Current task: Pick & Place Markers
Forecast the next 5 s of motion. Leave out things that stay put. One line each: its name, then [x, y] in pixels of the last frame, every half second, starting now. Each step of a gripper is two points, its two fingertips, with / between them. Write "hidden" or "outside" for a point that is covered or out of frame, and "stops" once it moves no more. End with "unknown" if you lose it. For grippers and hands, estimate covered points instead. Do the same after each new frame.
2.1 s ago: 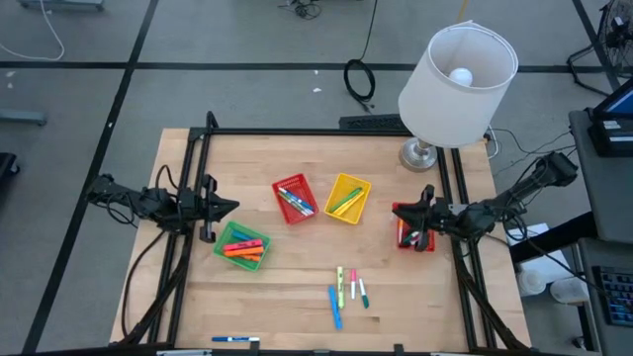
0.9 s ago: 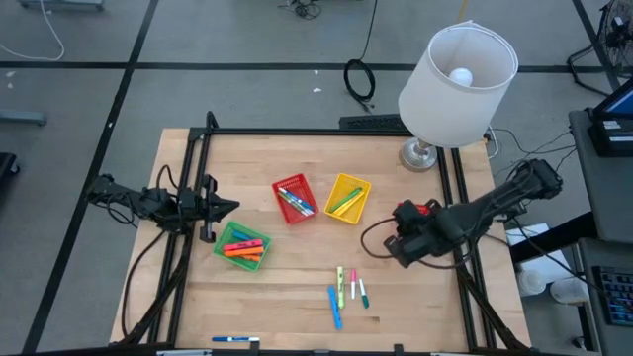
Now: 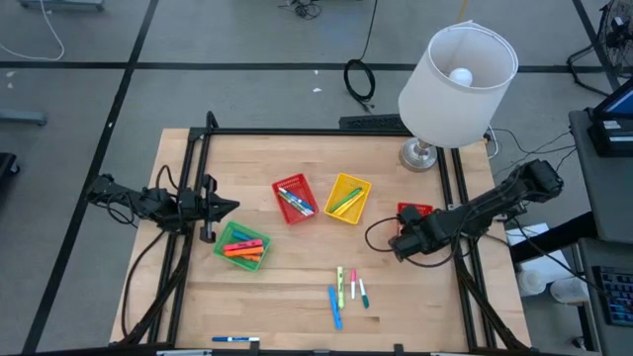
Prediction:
robot's left gripper: [239, 203]/[239, 205] [240, 204]/[240, 206] [240, 206]/[240, 207] [240, 203]/[240, 205] [240, 213]/[240, 214] [254, 242]/[254, 243] [268, 270]/[268, 271] [299, 287]/[298, 291] [338, 282]/[330, 293] [334, 293]/[325, 300] [339, 297]/[330, 303]
robot's right gripper: [408, 230]/[411, 228] [394, 216]/[399, 210] [402, 239]/[402, 239] [407, 232]/[407, 232] [407, 224]/[407, 224] stops

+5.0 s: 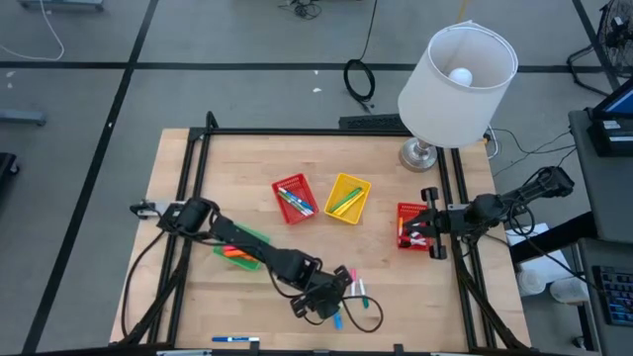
blue highlighter: [335, 308] [334, 308] [333, 307] [319, 307] [292, 282] [248, 237] [246, 232] [246, 229] [250, 220] [246, 231] [241, 243]
robot's left gripper: [339, 298]/[329, 304] [337, 291]/[327, 297] [331, 295]/[328, 297] [323, 296]/[320, 297] [288, 269]/[285, 272] [251, 236]/[250, 240] [248, 232]/[247, 236] [248, 233]/[247, 236] [252, 220]/[252, 223] [248, 246]/[248, 249] [231, 243]/[232, 246]

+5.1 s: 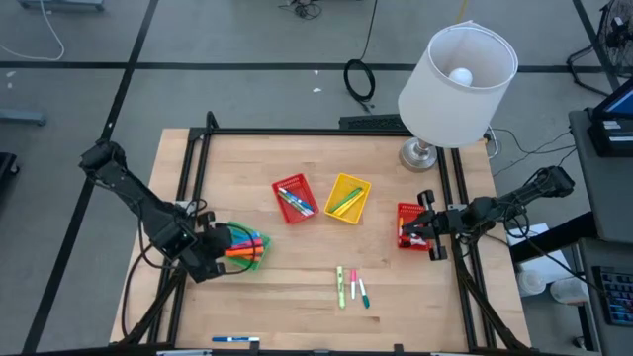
robot's left gripper: [231, 243]/[231, 246] [226, 248]/[226, 251] [236, 236]/[236, 253] [233, 228]/[233, 230] [232, 230]/[232, 230] [236, 237]/[236, 237] [236, 241]/[236, 242] [237, 238]/[237, 238] [236, 235]/[235, 237] [236, 227]/[236, 227] [237, 225]/[237, 228]
robot's right gripper: [403, 227]/[403, 227] [403, 227]/[403, 227] [403, 227]/[403, 227] [404, 227]/[404, 227] [405, 226]/[405, 226] [402, 227]/[402, 227] [396, 232]/[396, 232] [383, 218]/[383, 218] [353, 258]/[353, 258] [331, 292]/[331, 292] [332, 281]/[338, 272]

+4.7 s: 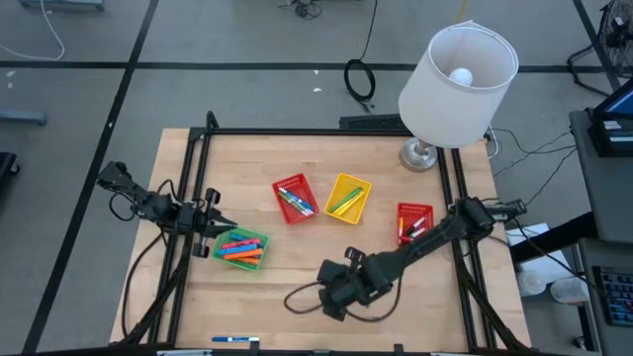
light green highlighter: hidden [340, 287] [346, 287] [347, 282] [347, 275] [349, 263] [385, 223] [386, 221] [379, 221] [349, 216] [317, 216]
white marker with pink cap: hidden [353, 284] [356, 284] hidden hidden [363, 272] stops
white marker with teal cap: hidden [364, 293] [364, 293] [380, 286] [393, 280] stops
robot's right gripper: [332, 286]/[333, 283] [332, 280]/[339, 269] [339, 283]/[346, 273] [341, 277]/[344, 273] [320, 273]/[322, 270] [342, 266]/[342, 261] [383, 222]/[383, 218] [385, 215]/[385, 212] [377, 215]/[377, 212] [346, 204]/[346, 201] [318, 209]/[318, 206]

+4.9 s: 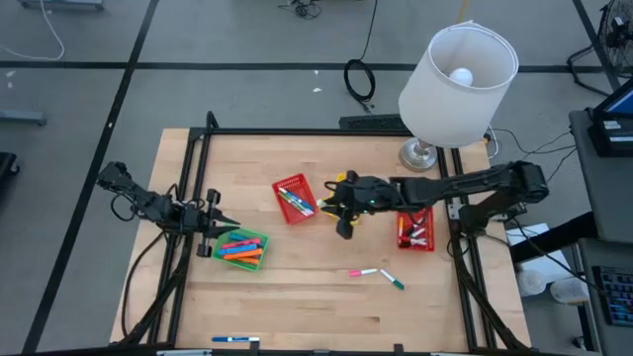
light green highlighter: [325, 212] [283, 231] [244, 245] [238, 240] [240, 241] [241, 241] [243, 247] stops
robot's left gripper: [239, 224]/[239, 228] [239, 223]/[239, 226] [233, 214]/[233, 218] stops
robot's right gripper: [322, 207]/[323, 204] [284, 230]/[284, 227] [242, 244]/[242, 241] [232, 238]/[232, 235] [234, 238]/[234, 233] [235, 239]/[235, 234] [238, 242]/[238, 233] [255, 262]/[253, 252] [351, 242]/[351, 242] [394, 213]/[394, 213] [401, 216]/[401, 216]

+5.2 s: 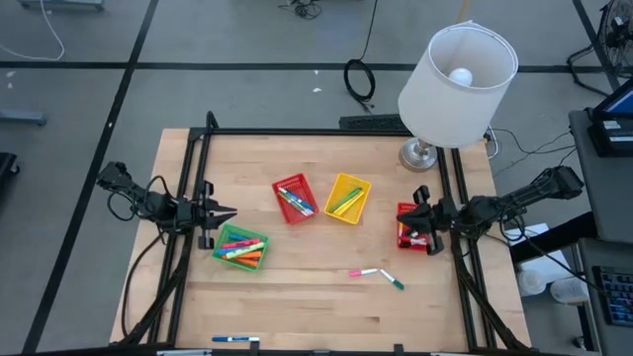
robot's right gripper: [400, 217]/[400, 217] [396, 213]/[396, 213] [398, 213]/[398, 213] [411, 210]/[411, 210] [394, 221]/[394, 221] [393, 225]/[393, 225] [355, 256]/[355, 255] [357, 279]/[356, 263] [363, 283]/[362, 269] [364, 278]/[363, 271] [354, 273]/[354, 272]

